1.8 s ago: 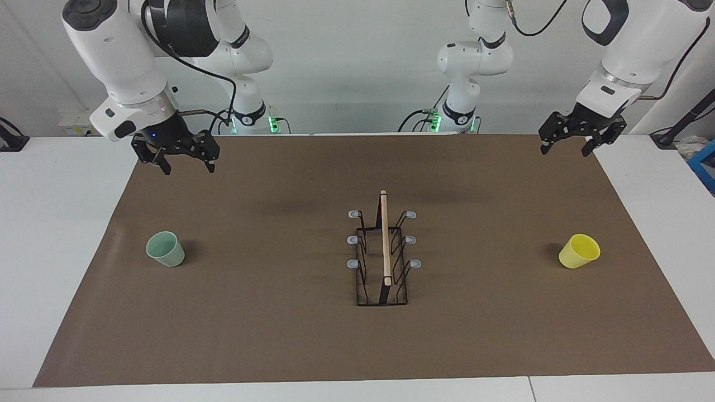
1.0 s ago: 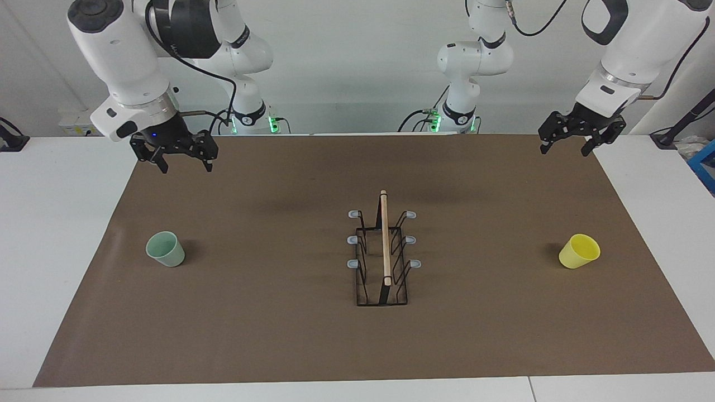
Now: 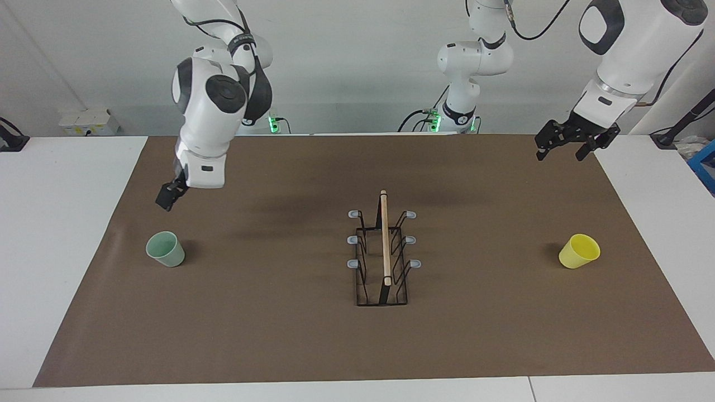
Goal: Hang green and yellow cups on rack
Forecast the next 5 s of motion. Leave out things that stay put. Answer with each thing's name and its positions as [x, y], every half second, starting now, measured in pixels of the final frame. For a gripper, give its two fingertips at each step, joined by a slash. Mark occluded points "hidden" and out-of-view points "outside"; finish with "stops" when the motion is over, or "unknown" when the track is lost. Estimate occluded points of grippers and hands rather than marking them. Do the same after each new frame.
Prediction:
yellow cup: [579, 251] [579, 251] [579, 251] [579, 251] [579, 251] [579, 251] [579, 251] [579, 252] [571, 259] [570, 258] [564, 244]
robot's left gripper: [542, 158]/[578, 158] [564, 191]/[595, 185] [584, 228]/[606, 212] [594, 257]/[600, 232] [613, 264]/[603, 236] [611, 263]/[591, 236] [596, 258]/[570, 235] [590, 269]/[562, 247] [581, 275]/[554, 253] [573, 279]/[556, 262] [572, 264]/[559, 247]
robot's right gripper: [169, 208]/[194, 187] [163, 219]/[186, 196] [177, 233]/[182, 205] [185, 247]/[189, 219] [186, 256]/[191, 229] [186, 260]/[186, 234] [174, 268]/[170, 242] [165, 272]/[159, 247] [161, 273]/[155, 253] [161, 273]/[155, 255] [162, 268]/[159, 250]

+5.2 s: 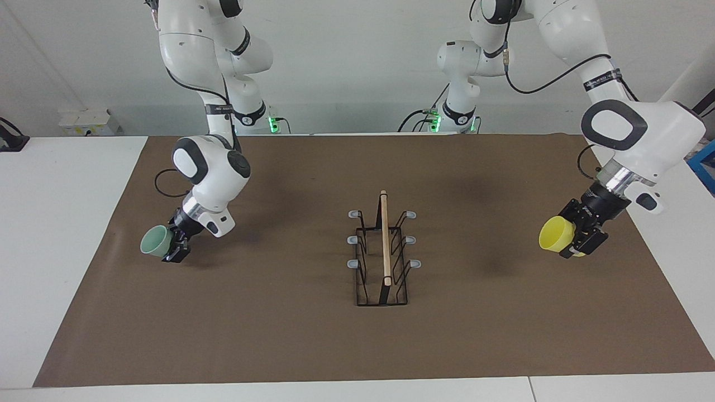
green cup: [160, 241] [175, 216] [209, 194] [229, 185] [234, 177] [254, 173] [316, 192] [348, 198] [354, 211] [358, 213] [364, 213]
yellow cup: [561, 236] [539, 216] [490, 212] [448, 209] [429, 208] [423, 211] [413, 208] [403, 220] stops
robot's left gripper: [564, 256]/[556, 241] [530, 234]/[538, 221] [479, 226]/[498, 219] [433, 221]/[456, 221] [412, 218]/[434, 220] [409, 222]/[430, 224] [399, 219]/[419, 221] [389, 213]/[417, 214] [406, 209]/[437, 206] [452, 206]/[487, 202] [502, 190]/[539, 192]
robot's right gripper: [164, 261]/[164, 243] [175, 234]/[183, 215] [204, 210]/[217, 193] [234, 204]/[245, 184] [231, 190]/[242, 170] [258, 184]/[272, 164] [321, 205]/[334, 185] [351, 209]/[364, 189] [357, 223]/[370, 205] [365, 223]/[378, 204] [367, 224]/[379, 205]

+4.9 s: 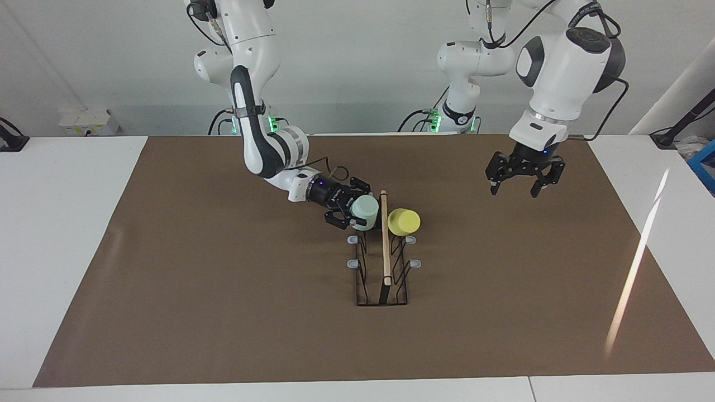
robot's left gripper: [496, 192]/[533, 194] [536, 169]/[576, 173] [543, 153]/[583, 158] stops
robot's right gripper: [368, 224]/[380, 205] [362, 228]/[374, 210] [355, 231]/[372, 206] [345, 235]/[361, 211] [314, 237]/[326, 213] [257, 234]/[269, 209] [214, 225]/[225, 196] [166, 194]/[180, 163] [182, 181]/[202, 151] [189, 178]/[216, 153] [200, 175]/[233, 155]

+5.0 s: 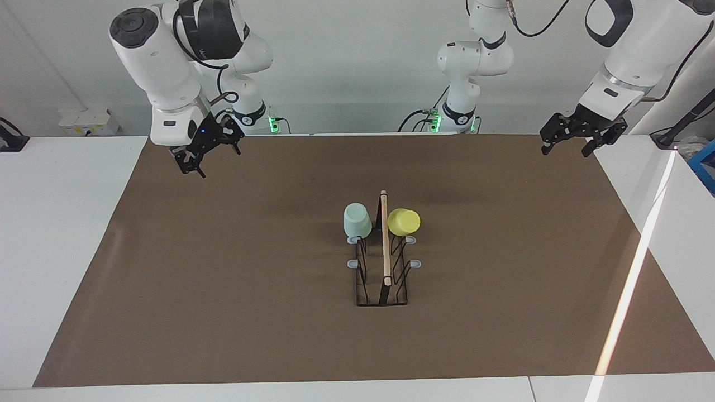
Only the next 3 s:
robot's right gripper: [203, 175]/[235, 154] [181, 186]/[218, 169] [166, 182]/[206, 172] [166, 176]/[206, 168] stops

